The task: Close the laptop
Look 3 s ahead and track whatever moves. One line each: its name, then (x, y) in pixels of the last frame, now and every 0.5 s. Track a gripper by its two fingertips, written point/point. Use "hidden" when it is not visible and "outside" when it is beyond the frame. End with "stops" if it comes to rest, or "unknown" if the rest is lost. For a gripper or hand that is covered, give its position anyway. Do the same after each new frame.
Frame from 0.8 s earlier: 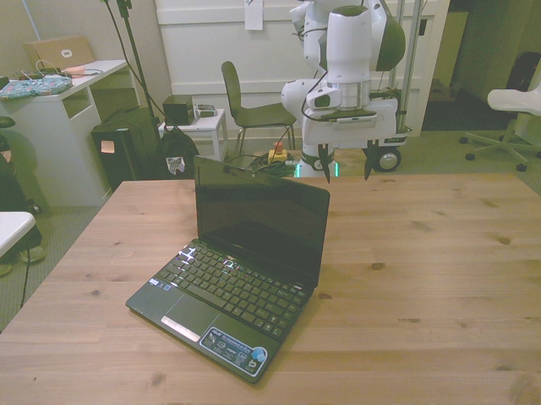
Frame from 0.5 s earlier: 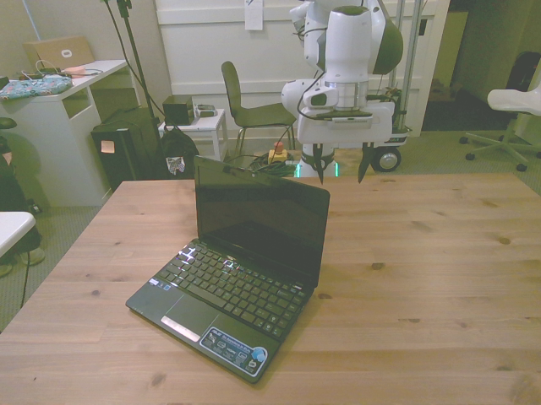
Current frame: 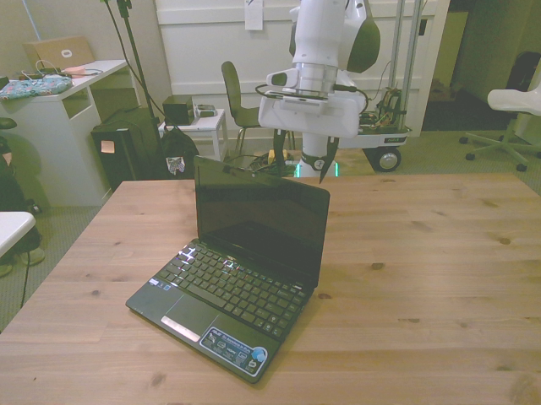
black laptop: (236, 269) (236, 269) (236, 269) (236, 269) (232, 278) (226, 292) (222, 301)
robot gripper: (281, 178)/(320, 183) (260, 176)/(299, 182) (250, 175)/(281, 181) (248, 177)/(264, 180) (227, 199)/(235, 200) (192, 234)/(197, 235) (171, 256)/(175, 256)

